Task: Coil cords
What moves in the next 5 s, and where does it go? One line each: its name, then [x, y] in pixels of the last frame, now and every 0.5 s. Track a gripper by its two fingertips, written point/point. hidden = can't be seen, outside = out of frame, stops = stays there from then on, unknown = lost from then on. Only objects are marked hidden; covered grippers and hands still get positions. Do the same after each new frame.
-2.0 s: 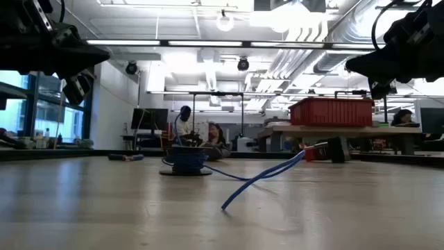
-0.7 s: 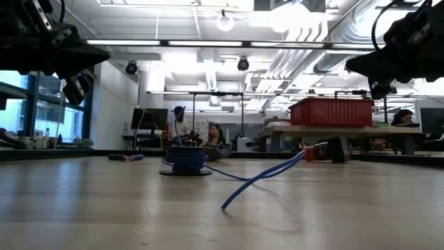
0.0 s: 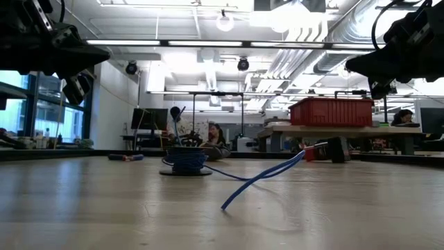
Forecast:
robot's left gripper: [110, 59]/[110, 59] [110, 59]/[110, 59] [110, 59]/[110, 59] [110, 59]/[110, 59] [110, 59]/[110, 59] [110, 59]/[110, 59] [110, 59]/[110, 58] [113, 2]/[113, 2] outside [202, 6]/[202, 6] [196, 52]/[197, 48]
robot's right gripper: [347, 68]/[347, 68] [347, 68]/[347, 68] [347, 68]/[347, 68] [347, 68]/[347, 68] [347, 68]/[347, 68] [347, 68]/[347, 68] [347, 68]/[347, 68] [347, 68]/[347, 68] [347, 68]/[347, 68] outside outside

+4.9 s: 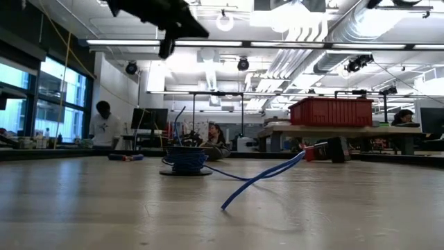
spool of blue cord: [187, 161] [187, 161] [189, 161] [198, 157] [206, 136] [212, 119] hidden hidden hidden hidden hidden
robot's left gripper: [207, 38]/[208, 36] [157, 114]/[163, 97] [153, 148]/[167, 127] [173, 158]/[190, 135] [186, 153]/[188, 151] [198, 59]/[198, 59] outside outside outside stops
robot's right gripper: outside outside outside/[317, 5] outside/[317, 4] outside/[317, 5] outside outside outside outside outside outside

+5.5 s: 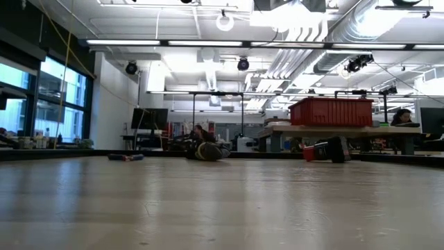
spool of blue cord: hidden hidden hidden hidden [239, 28] [297, 138] [307, 148] stops
robot's left gripper: outside outside outside outside outside [205, 16]/[206, 7] [207, 79]/[211, 65] [262, 95]/[266, 78] [276, 105]/[281, 88] [275, 110]/[280, 98] [275, 117]/[281, 109]

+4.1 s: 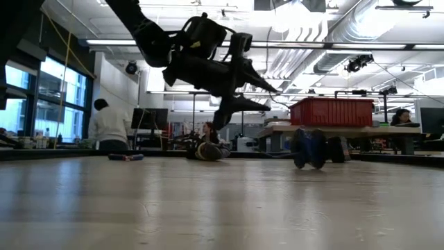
spool of blue cord: [309, 149] [308, 149] [308, 149] [308, 149] [308, 149] [308, 149] [309, 149] [311, 149] [331, 149] [357, 149] [338, 149]
robot's left gripper: [270, 109]/[276, 94] [275, 111]/[280, 101] [277, 115]/[283, 106] [288, 99]/[293, 91] [284, 107]/[289, 101] [284, 106]/[288, 103] [284, 107]/[285, 106] [286, 104]/[286, 104] [284, 64]/[284, 64] [268, 44]/[268, 44] [244, 32]/[244, 32]
robot's right gripper: outside outside outside outside outside outside outside outside outside [285, 27]/[285, 27] [275, 56]/[281, 62]

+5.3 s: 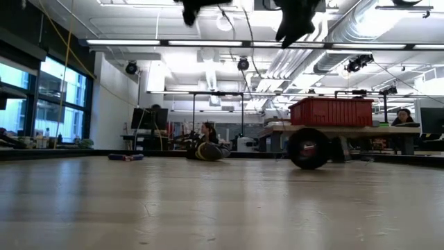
spool of blue cord: [309, 149] [239, 152] [210, 149] [203, 150] [199, 154] stops
robot's right gripper: [279, 40]/[285, 48] [291, 13]/[295, 24] [298, 1]/[298, 16] [310, 21]/[308, 36] [337, 52]/[336, 68] [328, 46]/[329, 63] [325, 43]/[326, 61] [300, 37]/[305, 53] [234, 59]/[244, 73] [190, 99]/[202, 110] [140, 107]/[156, 108]

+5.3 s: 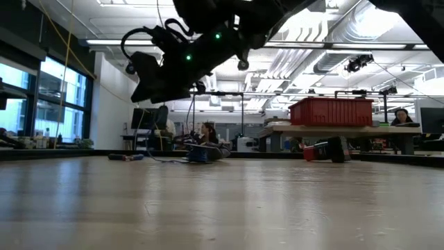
robot's right gripper: [134, 100]/[152, 102] [142, 113]/[154, 115] [155, 106]/[155, 106] [159, 88]/[159, 88] [160, 96]/[169, 99] [156, 103]/[166, 105] [155, 111]/[162, 112] [160, 113]/[160, 113] [159, 72]/[159, 72] [163, 53]/[163, 53] [183, 52]/[183, 52]

